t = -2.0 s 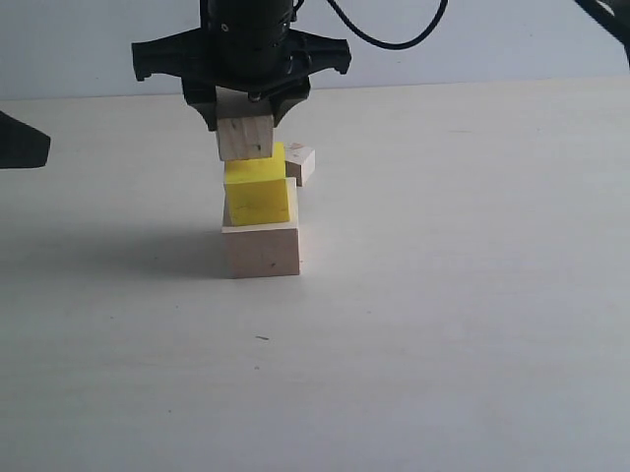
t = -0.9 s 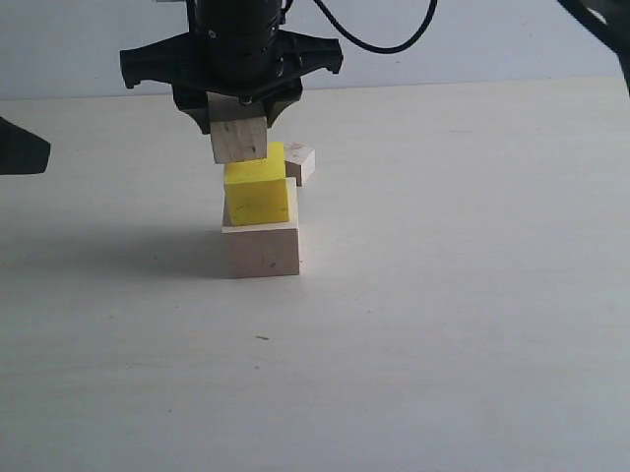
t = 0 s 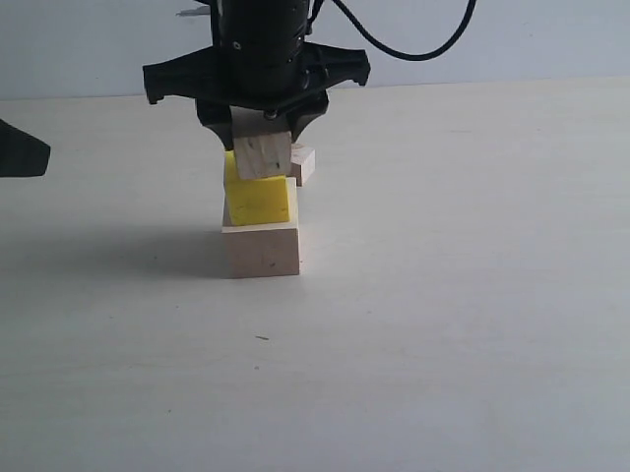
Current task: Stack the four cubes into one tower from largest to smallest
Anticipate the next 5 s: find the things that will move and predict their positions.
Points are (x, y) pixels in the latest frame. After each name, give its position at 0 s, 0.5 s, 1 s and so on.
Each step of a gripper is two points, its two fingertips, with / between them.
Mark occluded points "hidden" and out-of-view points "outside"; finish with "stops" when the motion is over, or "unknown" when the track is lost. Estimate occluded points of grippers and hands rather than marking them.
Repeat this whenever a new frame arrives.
medium wooden cube: (262, 142) (253, 142) (256, 142) (253, 140) (254, 145) stops
robot's right gripper: (226, 143)/(287, 136) (219, 141)/(278, 137) (223, 140)/(281, 137) (220, 139)/(278, 137) (218, 140)/(281, 138) (202, 149)/(279, 150) (204, 158)/(282, 158) (200, 160)/(279, 162) (197, 160)/(277, 162) (215, 104)/(299, 104) (306, 39)/(319, 33)

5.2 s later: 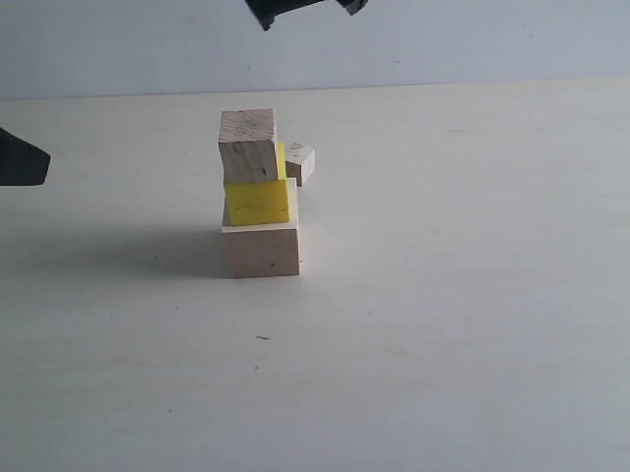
robot's left gripper: (47, 169)/(48, 170) (47, 173)/(48, 173) (45, 197)/(46, 197) (43, 206)/(44, 206) (43, 206)/(44, 206) (42, 206)/(43, 207) (40, 206)/(41, 207) (40, 207)/(41, 207) (41, 200)/(42, 200) (42, 196)/(43, 196) (42, 194)/(43, 194)
robot's right gripper: (352, 4)/(353, 4) (451, 12)/(452, 11) (354, 97)/(354, 97) (321, 122)/(328, 112) (304, 132)/(322, 108) (292, 156)/(306, 133) (287, 153)/(302, 129) (286, 163)/(301, 139) (286, 161)/(302, 137) (286, 145)/(302, 120) (287, 158)/(303, 134)

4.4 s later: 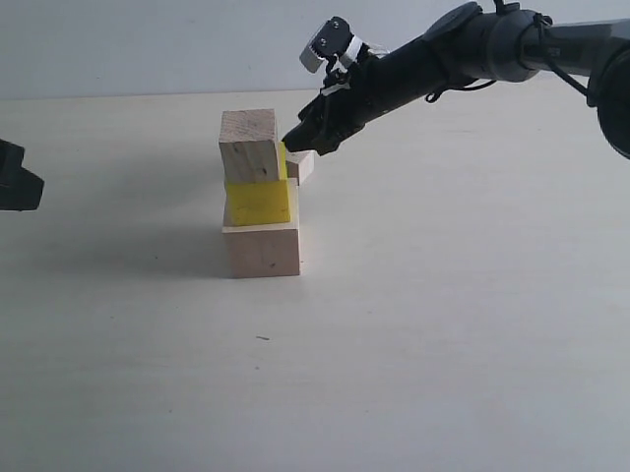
small wooden cube: (296, 162) (296, 162) (297, 163) (297, 164) (308, 149) (335, 110) (352, 70) (332, 45) (282, 41) (276, 34) (276, 20)
robot's left gripper: (42, 197)/(43, 197) (42, 194)/(43, 194) (42, 191)/(43, 191) (43, 190)/(43, 190) (43, 189)/(44, 189) (42, 193)/(43, 193) (39, 215)/(40, 215) (39, 215)/(40, 215) (39, 215)/(40, 215) (39, 215)/(40, 215) (52, 214)/(53, 214)
robot's right gripper: (285, 146)/(301, 121) (286, 156)/(303, 132) (286, 160)/(302, 137) (284, 167)/(299, 147) (302, 169)/(315, 150) (324, 110)/(339, 89) (348, 65)/(358, 51) (327, 41)/(336, 23) (277, 42)/(284, 16) (272, 31)/(280, 5) (283, 3)/outside

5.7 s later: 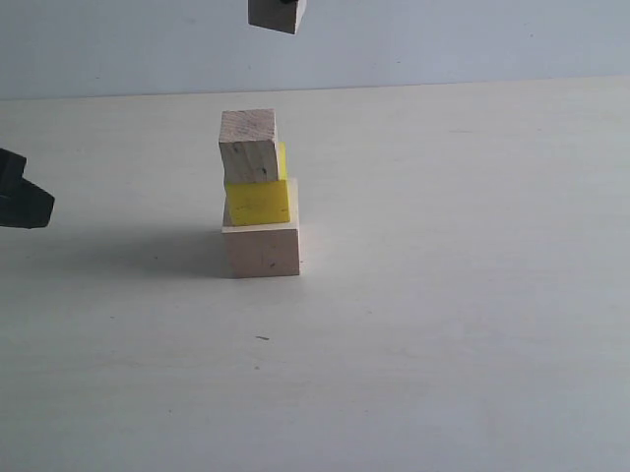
small wooden cube: (278, 1) (268, 31) (259, 62) (251, 79) (245, 79) (240, 80) (242, 85) (245, 90) (242, 87) stops
robot's left gripper: (53, 214)/(54, 214) (52, 214)/(53, 214) (53, 193)/(54, 193) (53, 188)/(54, 188) (53, 188)/(54, 188) (53, 191)/(54, 191) (52, 198)/(53, 198) stops
robot's right gripper: outside (264, 23)/outside (259, 25)/(270, 3) (246, 74)/(251, 45) (238, 80)/(238, 47) (240, 89)/(238, 54) (249, 98)/(246, 64) (245, 95)/(243, 61) (242, 92)/(240, 59) (241, 92)/(239, 58) (239, 97)/(238, 64)

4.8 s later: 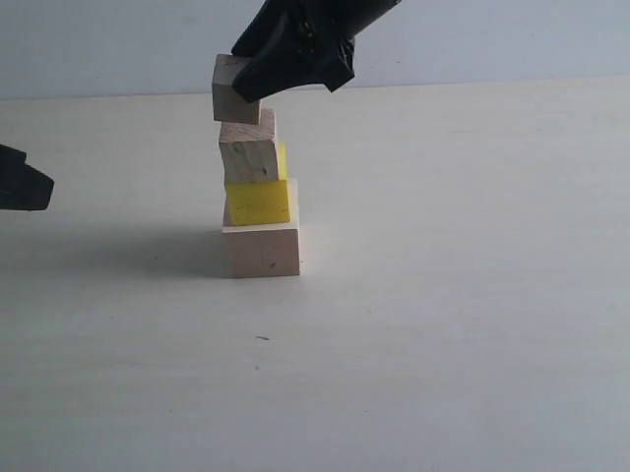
small wooden cube: (237, 89) (240, 93) (243, 96) (246, 98) (242, 95) (241, 94) (252, 107) stops
robot's right gripper: (237, 94)/(236, 61) (243, 100)/(241, 67) (244, 101)/(243, 68) (246, 103)/(245, 70) (242, 99)/(241, 67) (241, 99)/(241, 66) (241, 104)/(240, 62) (256, 71)/(259, 37) (290, 94)/(290, 94) (288, 106)/(288, 106) (276, 100)/(277, 100)

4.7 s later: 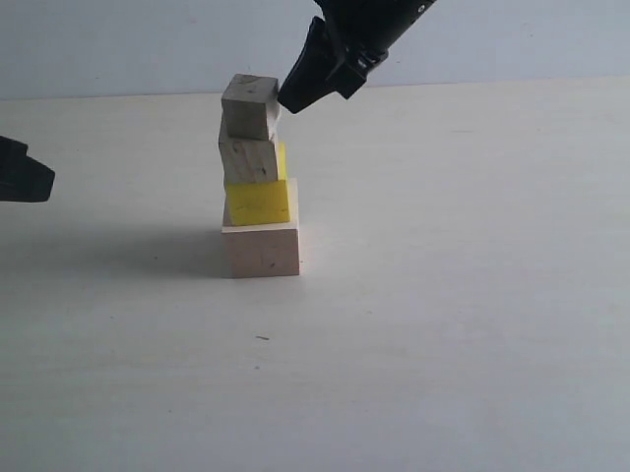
robot's left gripper: (53, 187)/(54, 187) (53, 187)/(54, 187) (53, 187)/(54, 187) (53, 187)/(54, 187) (53, 187)/(54, 187) (35, 91)/(36, 91) outside outside outside outside outside
robot's right gripper: (284, 104)/(284, 104) (275, 99)/(275, 99) (280, 102)/(280, 102) (276, 110)/(276, 110) (289, 102)/(289, 102) outside outside outside stops

